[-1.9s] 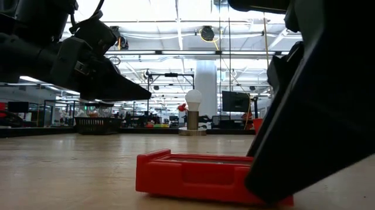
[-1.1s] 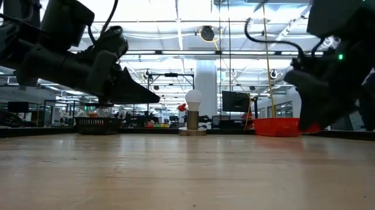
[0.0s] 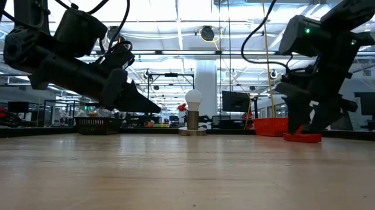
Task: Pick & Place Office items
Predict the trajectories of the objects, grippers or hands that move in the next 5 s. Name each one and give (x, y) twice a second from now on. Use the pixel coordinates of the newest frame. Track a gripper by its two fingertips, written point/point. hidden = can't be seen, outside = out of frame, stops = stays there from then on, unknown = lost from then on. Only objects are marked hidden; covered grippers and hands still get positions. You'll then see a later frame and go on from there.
red rectangular plastic case: (302, 138) (302, 138) (288, 138) (288, 138) (286, 132) (285, 115) (282, 108) hidden hidden hidden hidden
robot's left gripper: (160, 110)/(160, 110) (160, 110)/(160, 110) (160, 110)/(160, 110) (160, 110)/(160, 110) (160, 110)/(160, 110) (160, 110)/(160, 110) (161, 110)/(161, 110) (161, 110)/(161, 110) (156, 117)/(156, 117) (165, 110)/(165, 109) (178, 92)/(178, 91)
robot's right gripper: (292, 132)/(311, 135) (295, 136)/(307, 135) (284, 120)/(288, 120) (286, 136)/(300, 135) (286, 139)/(293, 138) (281, 114)/(291, 114) (275, 102)/(284, 102) (275, 118)/(284, 118) (269, 114)/(280, 113) (250, 93)/(250, 93) (259, 77)/(259, 77)

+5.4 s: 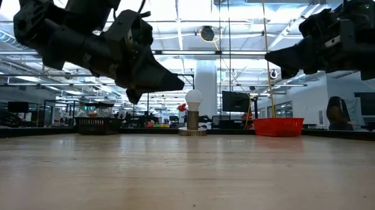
small purple and white box: hidden hidden hidden hidden hidden hidden (186, 109) (217, 131) (221, 137) stops
robot's left gripper: (182, 85)/(182, 85) (96, 79)/(95, 77) outside outside outside outside (207, 111)/(209, 110) (207, 143)/(209, 146) (193, 122)/(191, 126) (159, 82)/(159, 81) (153, 95)/(153, 94)
robot's right gripper: (265, 55)/(265, 55) (266, 56)/(266, 56) (266, 58)/(266, 58) (266, 58)/(266, 58) (266, 59)/(266, 59) (266, 60)/(266, 60) (266, 59)/(266, 59) (267, 62)/(267, 62) (255, 79)/(254, 80) (242, 91)/(243, 96) (220, 117)/(220, 118)

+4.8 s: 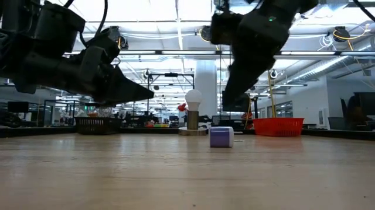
robot's left gripper: (153, 93)/(153, 93) (153, 95)/(153, 94) (153, 95)/(153, 94) (153, 95)/(153, 94) (153, 95)/(153, 94) (153, 95)/(153, 94) (153, 95)/(153, 94) (154, 89)/(154, 88) (128, 65)/(128, 64) (120, 61)/(120, 61) (115, 55)/(115, 54)
robot's right gripper: (226, 99)/(226, 105) (221, 131)/(222, 130) (219, 130)/(223, 131) (219, 141)/(224, 141) (225, 120)/(229, 121) outside outside outside outside (289, 63)/(289, 64) (235, 57)/(235, 57)

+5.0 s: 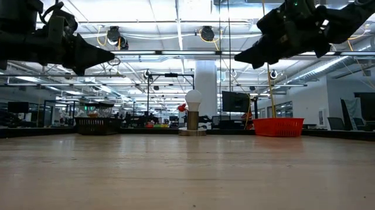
robot's left gripper: (115, 55)/(115, 54) (105, 59)/(104, 59) (97, 59)/(97, 59) stops
robot's right gripper: (235, 57)/(235, 57) (264, 57)/(264, 57) (286, 64)/(286, 64) (282, 64)/(282, 64) (282, 77)/(282, 77) stops

